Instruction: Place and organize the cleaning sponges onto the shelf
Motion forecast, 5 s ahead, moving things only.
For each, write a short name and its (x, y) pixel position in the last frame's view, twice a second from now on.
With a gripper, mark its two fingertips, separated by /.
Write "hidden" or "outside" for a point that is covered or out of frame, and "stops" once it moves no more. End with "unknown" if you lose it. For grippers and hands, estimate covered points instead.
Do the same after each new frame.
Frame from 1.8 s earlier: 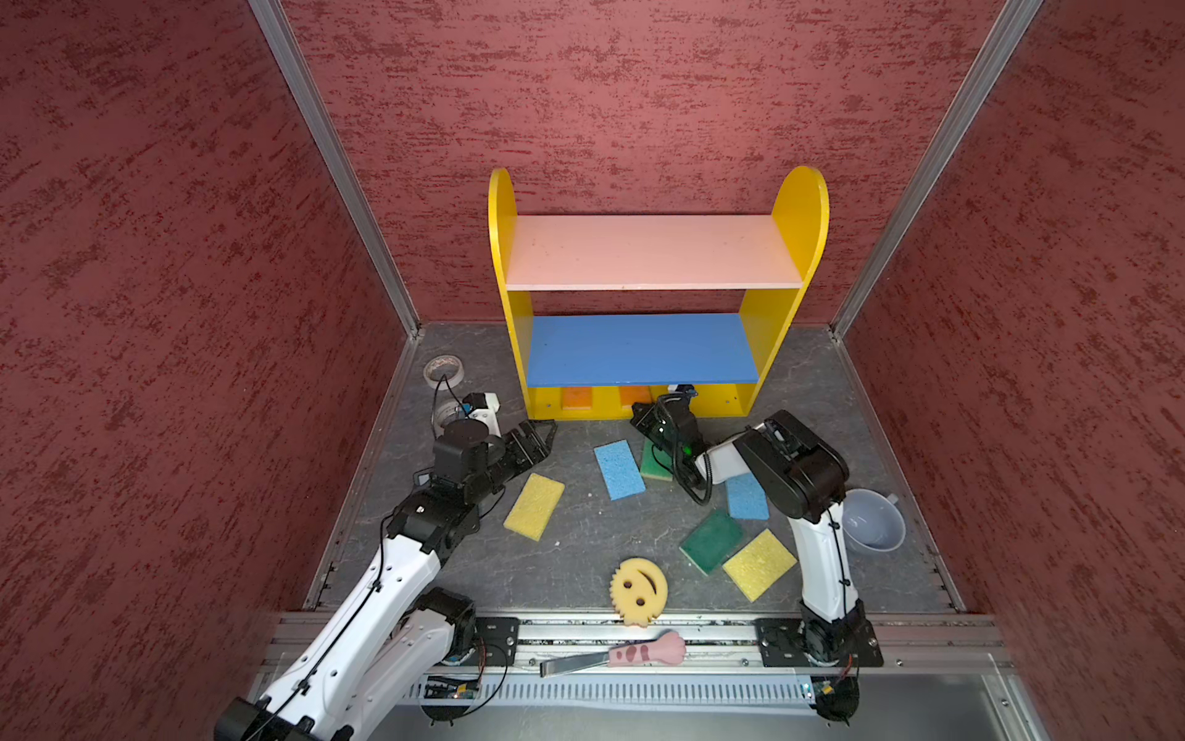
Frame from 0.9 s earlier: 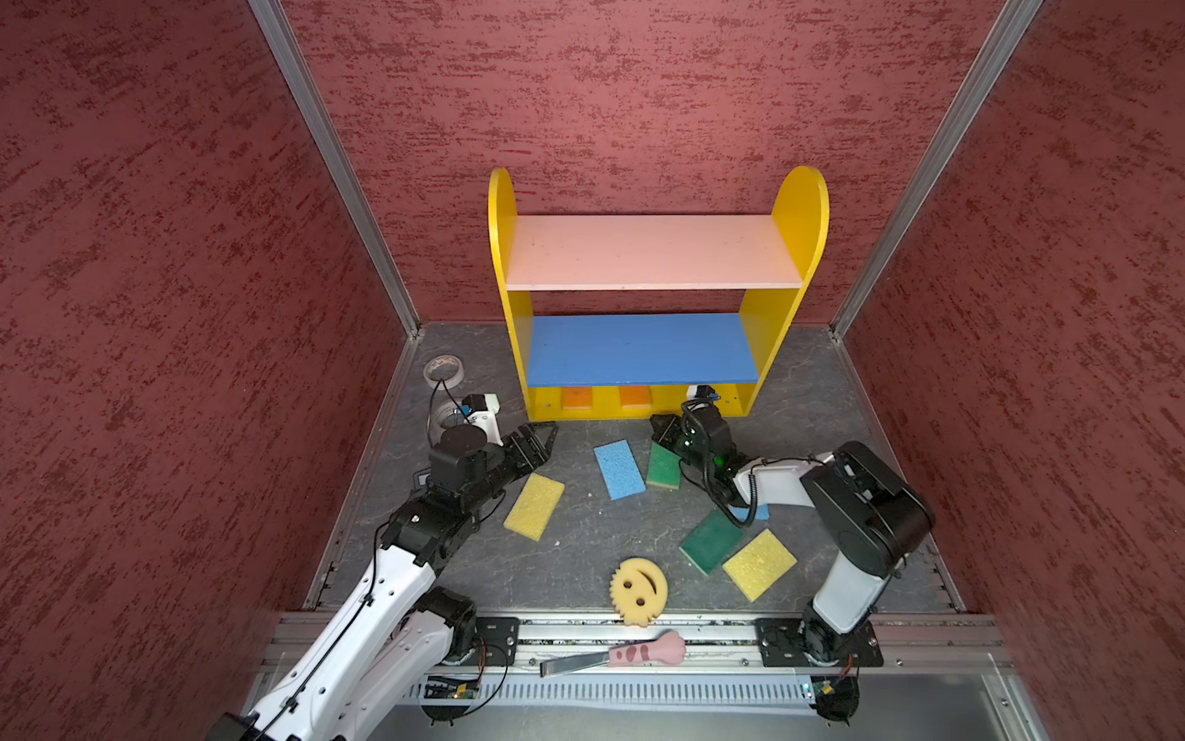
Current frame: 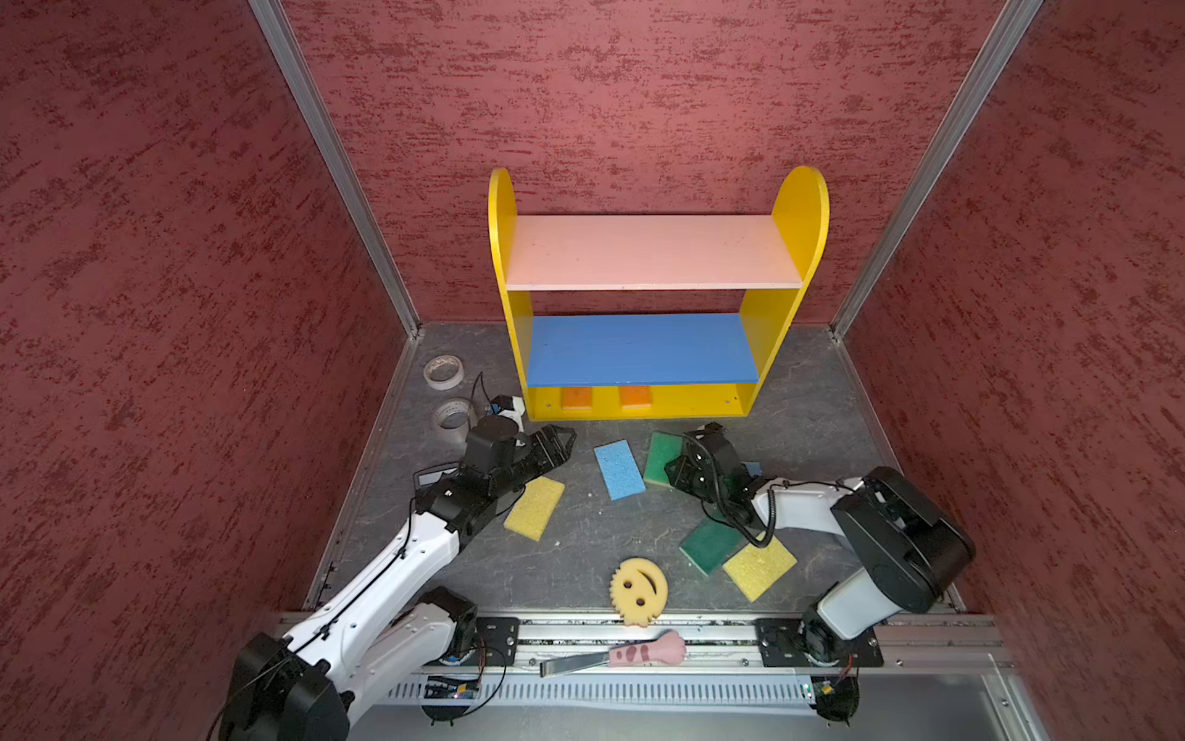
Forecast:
bright green sponge: (663, 459) (641, 447) (618, 435) (605, 432) (592, 429) (584, 426) (588, 426) (627, 428) (675, 422) (691, 418) (694, 411)
robot's left gripper: (550, 447)/(575, 433) (559, 447)/(589, 432) (579, 440)/(607, 426) (595, 434)/(605, 428) (594, 426)/(596, 424) (587, 420)/(589, 419) (577, 423)/(590, 415) (557, 426)/(582, 414) (551, 430)/(577, 418) stops
robot's right gripper: (666, 468)/(677, 474) (662, 457)/(662, 457) (629, 445)/(630, 445) (607, 445)/(610, 445) (599, 447)/(606, 449) (593, 454)/(594, 456) (596, 452)/(596, 452) (636, 466)/(636, 466) (688, 450)/(689, 450) (695, 437)/(695, 437) (698, 435)/(699, 436)

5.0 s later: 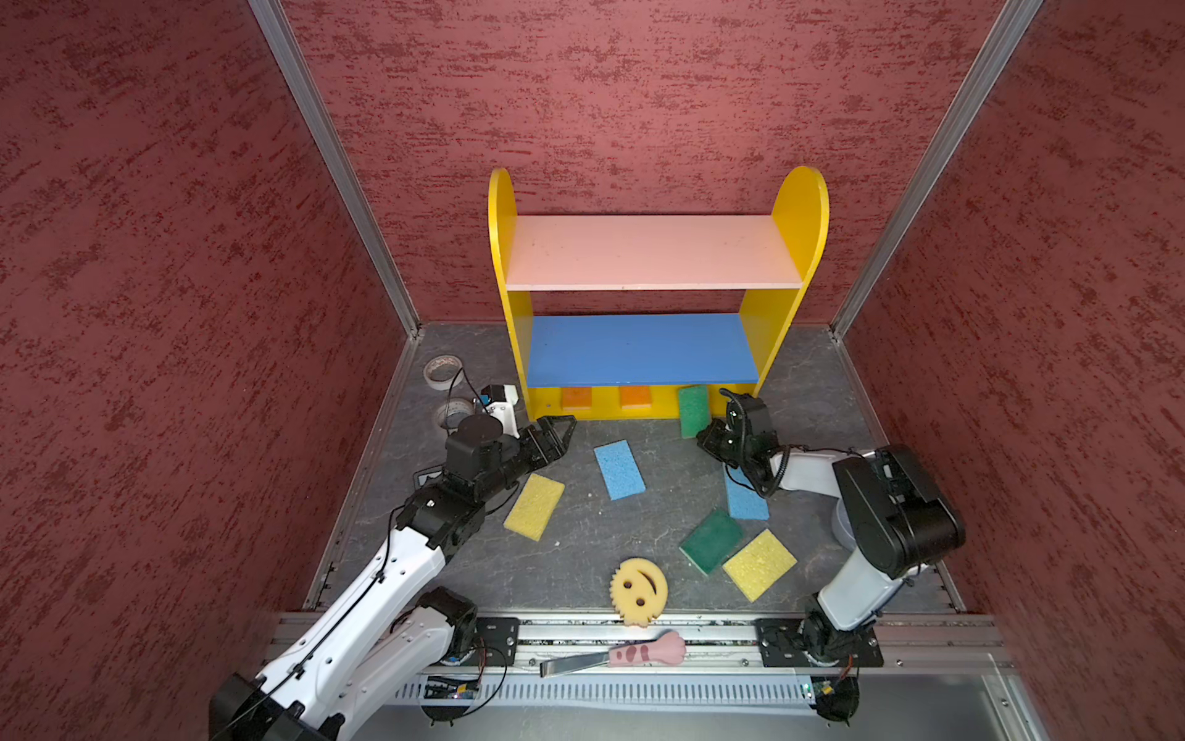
bright green sponge: (694, 411) (696, 414) (696, 415) (696, 411) (692, 406) (687, 400) (683, 395) stops
blue sponge: (746, 493) (746, 493) (746, 492) (743, 485) (737, 479) (732, 473) (726, 468) stops
robot's right gripper: (698, 435)/(699, 436) (708, 441)/(710, 443) (704, 455)/(704, 455) (702, 438)/(702, 438) (705, 427)/(705, 427) (695, 424)/(695, 424) (691, 418)/(691, 418) (689, 413)/(689, 413) (684, 411)/(684, 411) (693, 424)/(693, 424) (720, 425)/(733, 435)

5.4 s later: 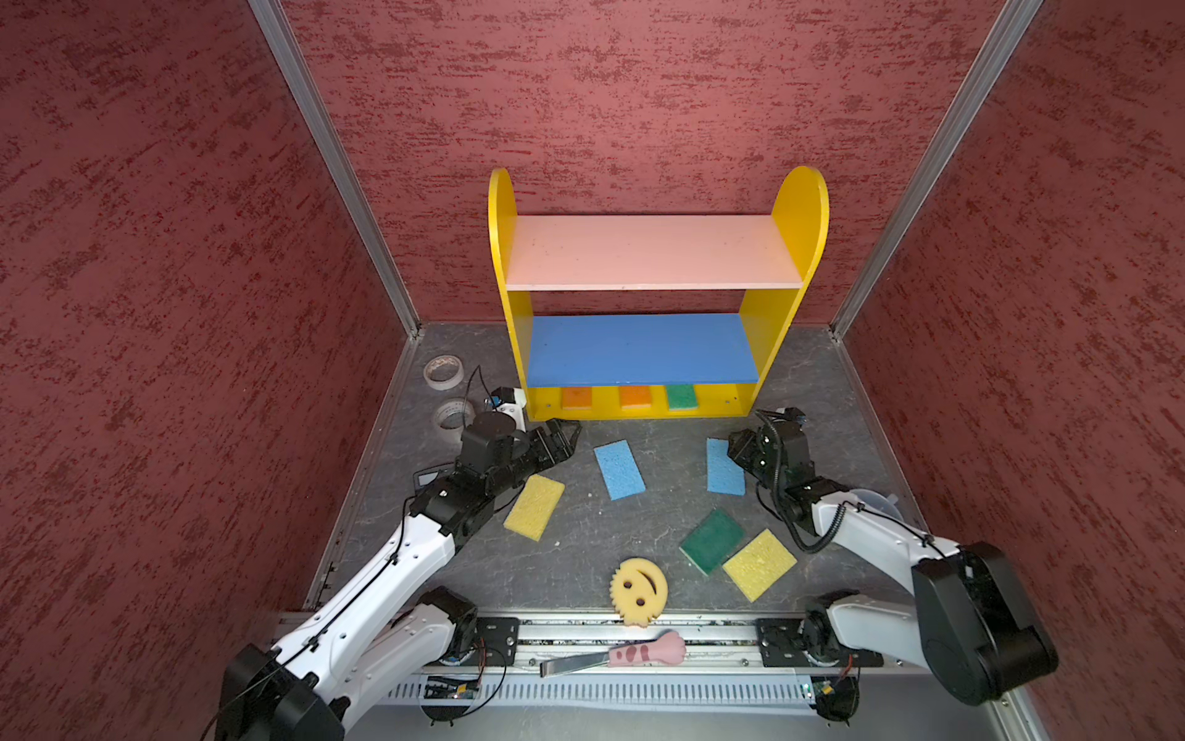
blue sponge: (724, 467) (724, 467) (704, 450) (672, 417) (594, 482) (591, 489) (610, 482) (614, 485) (630, 481) stops
blue sponge: (618, 469) (618, 469) (618, 469) (618, 469) (618, 469) (624, 469) (647, 470) (654, 466) (666, 462) stops
yellow sponge: (533, 506) (533, 506) (533, 506) (533, 506) (534, 505) (543, 501) (557, 495) (557, 495) (578, 478) stops
robot's left gripper: (549, 439)/(580, 425) (548, 441)/(580, 426) (551, 443)/(583, 428) (562, 435)/(592, 420) (552, 432)/(583, 417) (525, 437)/(555, 419) (524, 478)/(543, 465) (528, 489)/(547, 475) (533, 496)/(554, 480) (539, 491)/(563, 471) (534, 485)/(563, 459)
robot's right gripper: (730, 436)/(748, 449) (725, 459)/(740, 470) (714, 450)/(714, 450) (682, 415)/(682, 415) (592, 479)/(592, 479) (606, 483)/(609, 483) (618, 471)/(635, 471) (569, 480)/(584, 477) (597, 473)/(612, 473) stops

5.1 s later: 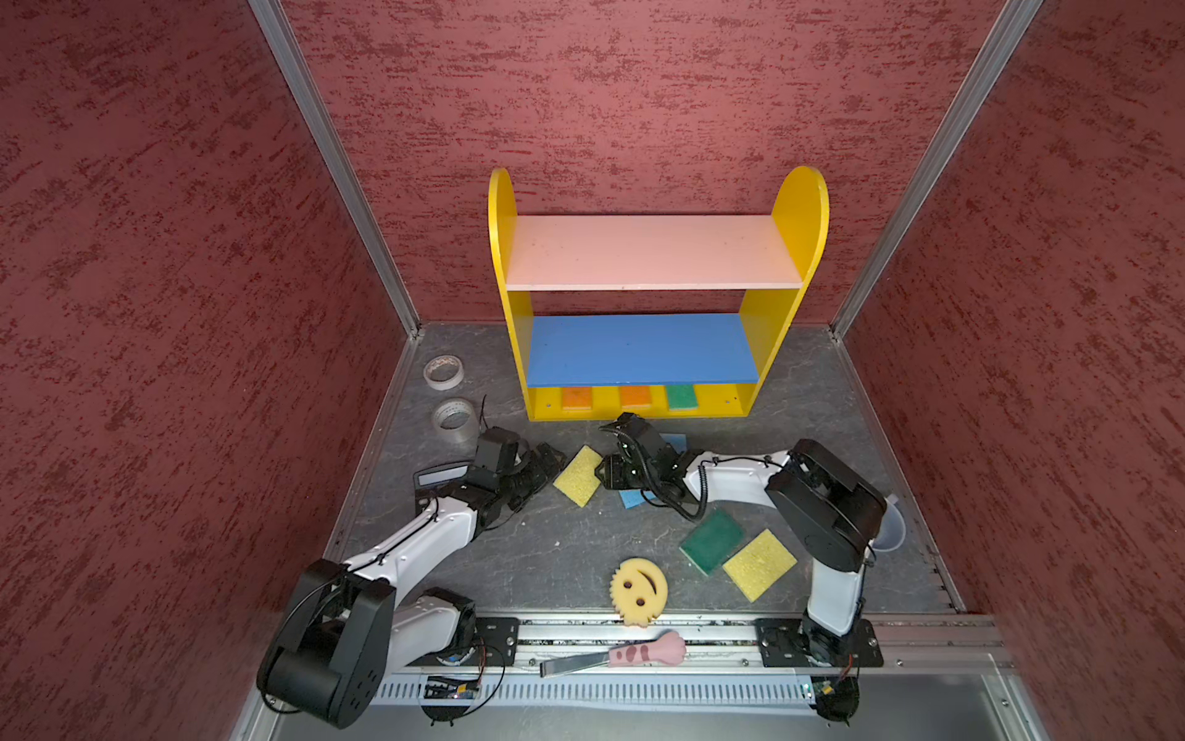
yellow sponge: (581, 476) (580, 471) (568, 454) (555, 435) (552, 406) (553, 401) (574, 383) (592, 366) (581, 368) (580, 357) (576, 356)
robot's left gripper: (537, 484)/(566, 458) (578, 478)/(584, 473) (563, 453)/(564, 452) (549, 438)/(550, 437) (550, 407)/(551, 407) (552, 401)/(553, 400) (536, 415)/(560, 397) (501, 427)/(532, 409) (507, 440)/(536, 423) (533, 418)/(554, 399) (542, 413)/(560, 394)
robot's right gripper: (595, 474)/(610, 474) (595, 474)/(610, 474) (603, 470)/(623, 471) (593, 439)/(609, 444) (560, 428)/(568, 435) (553, 418)/(557, 424) (561, 409)/(561, 409) (594, 376)/(594, 376) (588, 384)/(588, 384) (586, 369)/(586, 369) (582, 364)/(592, 365)

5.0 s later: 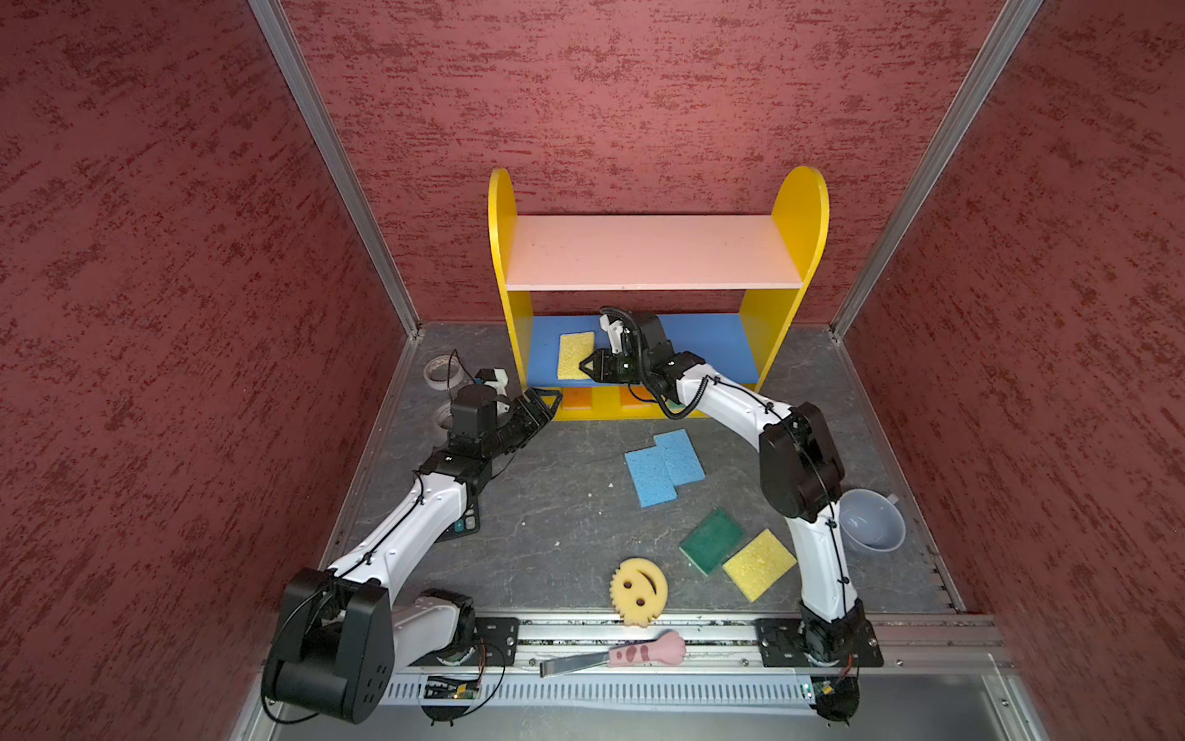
blue sponge: (679, 458) (679, 458) (679, 458) (679, 458) (679, 458) (679, 458) (679, 458) (679, 458) (679, 458) (673, 454) (658, 445)
dark green sponge: (711, 541) (711, 541) (711, 541) (711, 541) (711, 541) (711, 541) (711, 541) (709, 537) (704, 526) (695, 504) (687, 480)
yellow sponge: (759, 563) (759, 563) (759, 563) (759, 563) (759, 563) (759, 563) (759, 563) (757, 559) (750, 547) (738, 517) (728, 486)
robot's left gripper: (542, 413)/(560, 394) (547, 417)/(565, 398) (546, 417)/(564, 398) (545, 421)/(564, 402) (545, 422)/(564, 403) (545, 440)/(565, 421) (578, 470)/(603, 454) (623, 474)/(650, 462) (635, 476)/(661, 464) (631, 470)/(656, 458) (616, 465)/(643, 453)
robot's right gripper: (582, 364)/(591, 365) (584, 358)/(603, 359) (586, 361)/(601, 362) (582, 364)/(595, 365) (582, 366)/(599, 366) (616, 405)/(634, 404) (661, 463)/(677, 463) (711, 495)/(741, 505) (730, 530)/(769, 553) (711, 471)/(743, 490) (703, 448)/(734, 458)

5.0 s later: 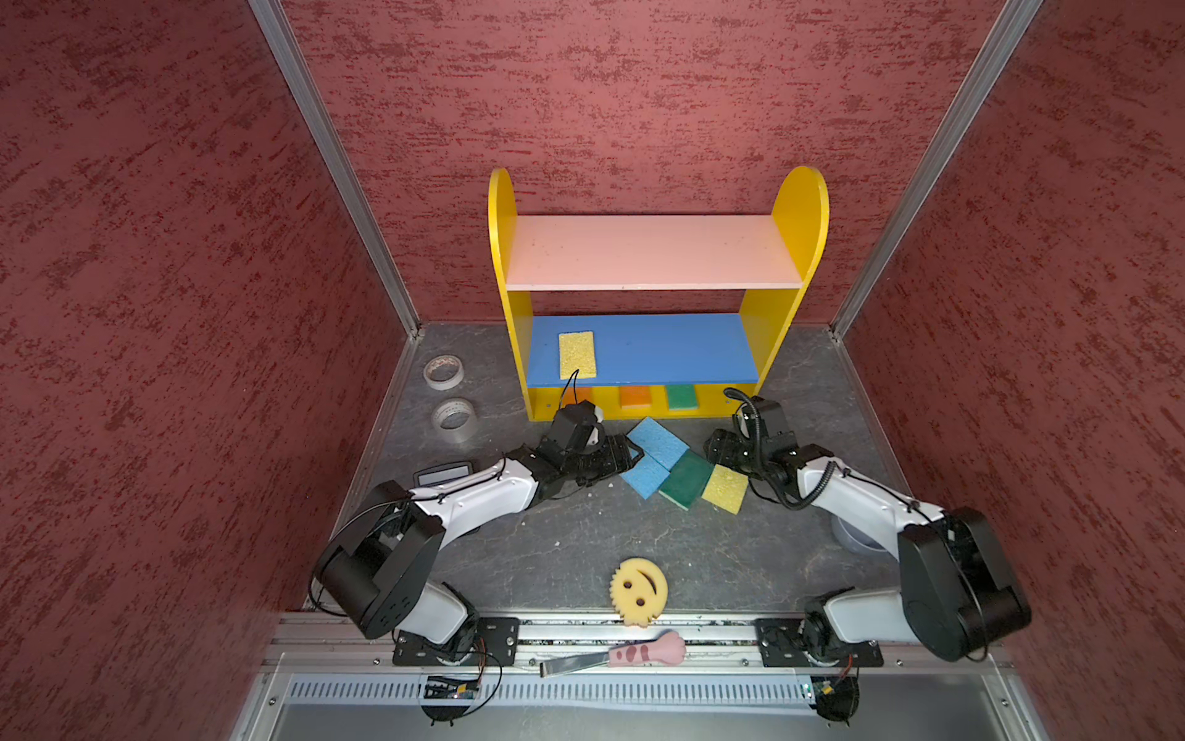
dark green sponge: (687, 478) (684, 477) (682, 476) (680, 475) (679, 473) (678, 471) (654, 448) (631, 425) (610, 407) (598, 400) (594, 400)
yellow sponge: (728, 484) (728, 484) (728, 485) (735, 485) (743, 485) stops
robot's left gripper: (616, 465)/(643, 453) (620, 467)/(647, 455) (621, 468)/(648, 456) (617, 467)/(644, 456) (616, 466)/(643, 454) (617, 463)/(644, 452) (621, 442)/(653, 433) (635, 433)/(636, 433) (616, 414)/(618, 413) (604, 412)/(606, 411) (595, 408)/(604, 403)
robot's right gripper: (704, 446)/(734, 457) (679, 466)/(699, 472) (674, 467)/(696, 475) (695, 476)/(723, 482) (683, 466)/(704, 473) (694, 464)/(694, 464) (673, 409)/(674, 409) (640, 411)/(647, 411) (622, 435)/(634, 438) (607, 425)/(613, 429) (604, 414)/(604, 414)

